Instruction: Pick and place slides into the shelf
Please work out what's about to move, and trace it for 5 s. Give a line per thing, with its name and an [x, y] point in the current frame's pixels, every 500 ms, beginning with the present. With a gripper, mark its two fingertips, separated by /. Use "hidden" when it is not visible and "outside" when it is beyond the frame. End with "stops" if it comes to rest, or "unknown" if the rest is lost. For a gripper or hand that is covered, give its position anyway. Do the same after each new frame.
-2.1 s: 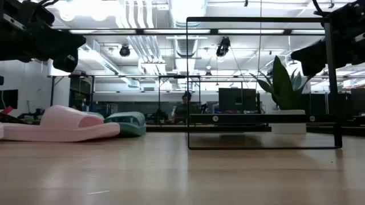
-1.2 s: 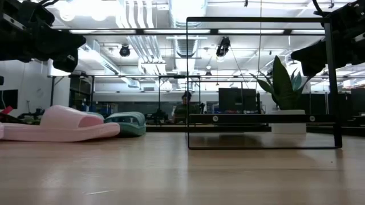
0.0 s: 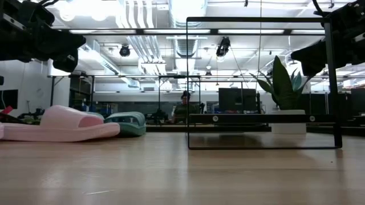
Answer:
robot's left gripper: [84, 47]/[83, 47] [84, 47]/[83, 47] [84, 47]/[83, 47] [84, 47]/[83, 47] [84, 47]/[83, 47] [84, 47]/[83, 47] [84, 47]/[83, 47] [85, 43]/[84, 43] [97, 28]/[94, 24] [113, 30]/[112, 21] [126, 51]/[126, 52]
robot's right gripper: [292, 56]/[292, 56] [292, 56]/[292, 56] [292, 56]/[292, 56] [292, 56]/[292, 56] [292, 56]/[292, 56] [292, 56]/[292, 56] [291, 54]/[291, 54] [290, 46]/[290, 46] [285, 12]/[281, 16] [269, 8]/[266, 12] [258, 15]/[258, 17]

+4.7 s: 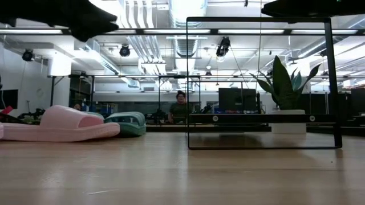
teal slide sandal: [124, 124] [124, 124] [124, 124] [124, 124] [124, 124] [125, 125] [134, 99] [155, 62] [175, 32] [177, 28] [177, 24]
robot's left gripper: [122, 34]/[121, 28] [128, 61]/[127, 64] [125, 93]/[121, 101] [122, 106]/[118, 117] [125, 109]/[122, 120] [124, 114]/[123, 115] [133, 79]/[133, 79] [147, 28]/[147, 28] [161, 21]/[161, 21] [161, 15]/[161, 15] [161, 12]/[161, 12]
robot's right gripper: [262, 9]/[261, 11] [258, 15]/[258, 17] [258, 16]/[258, 17] [258, 16]/[258, 17] [258, 16]/[258, 17] [258, 16]/[258, 17] [258, 15]/[258, 16] [259, 11]/[255, 9] [233, 25]/[228, 18] [218, 35]/[213, 25] [210, 37]/[207, 28]

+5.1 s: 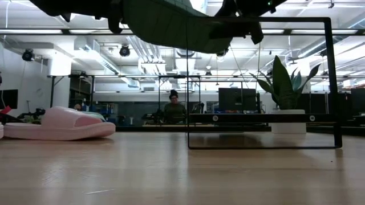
teal slide sandal: [177, 23] [179, 23] [184, 29] [195, 52] [206, 76] [213, 93] [214, 100] [215, 105] [215, 108] stops
robot's left gripper: [161, 12]/[161, 12] [161, 10]/[161, 10] [156, 7]/[156, 8] [145, 7]/[145, 4] [146, 12]/[146, 11] [146, 13]/[146, 11] [146, 13]/[146, 11] [146, 13]/[146, 11] [146, 16]/[145, 15] stops
robot's right gripper: [210, 35]/[207, 28] [211, 35]/[210, 33] [215, 38]/[215, 36] [229, 62]/[229, 59] [236, 82]/[236, 80] [236, 90]/[235, 87] [234, 94]/[233, 92] [236, 107]/[234, 103] [246, 115]/[242, 108] [250, 106]/[246, 102] [220, 86]/[223, 88]

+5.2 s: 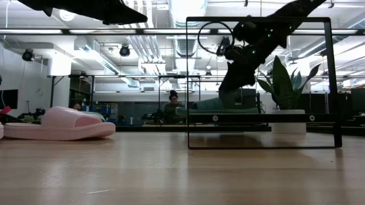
robot's right gripper: [220, 89]/[223, 92] [214, 101]/[218, 105] [213, 101]/[213, 102] [211, 99]/[211, 99] [209, 96]/[209, 96] [209, 95]/[209, 95] [211, 97]/[211, 97] [211, 95]/[212, 99] [221, 92]/[221, 98] [242, 96]/[241, 98] [244, 112]/[244, 112]

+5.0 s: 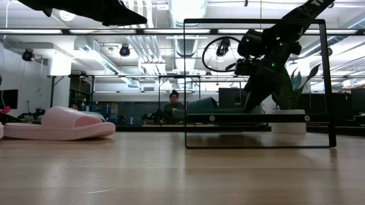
robot's left gripper: [145, 21]/[144, 20] [145, 21]/[144, 20] [145, 21]/[144, 20] [145, 21]/[144, 20] [145, 21]/[144, 20] [145, 21]/[144, 20] [145, 21]/[144, 20] [145, 21]/[144, 20] [121, 65]/[124, 65] [90, 100]/[92, 106] [89, 106]/[89, 115]
robot's right gripper: [244, 112]/[244, 112] [244, 114]/[244, 114] [243, 112]/[243, 112] [226, 101]/[226, 101] [222, 98]/[222, 98] [212, 106]/[212, 106] [207, 108]/[207, 108] [211, 100]/[211, 100] [218, 68]/[217, 70] [224, 49]/[223, 52] [224, 52]/[223, 54]

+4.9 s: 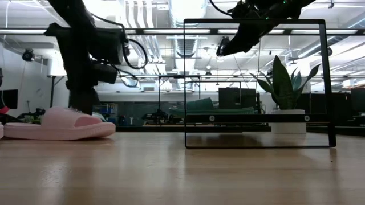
teal slide sandal: [88, 122] [88, 122] [88, 122] [96, 119] [106, 107] [133, 73] [163, 35] [178, 19] [188, 10] [192, 7] [193, 1]
robot's left gripper: [88, 104]/[89, 113] [86, 110]/[85, 120] [83, 115]/[83, 117] [94, 109]/[94, 109] [106, 89]/[106, 89] [122, 51]/[122, 51] [147, 13]/[147, 13] [159, 5]/[159, 5] outside outside outside
robot's right gripper: [224, 52]/[223, 54] [226, 54]/[225, 57] [228, 56]/[227, 58] [228, 56]/[227, 58] [228, 56]/[227, 58] [228, 47]/[227, 48] outside outside [237, 9]/[226, 4] [234, 10]/[225, 5] [228, 14]/[227, 13]

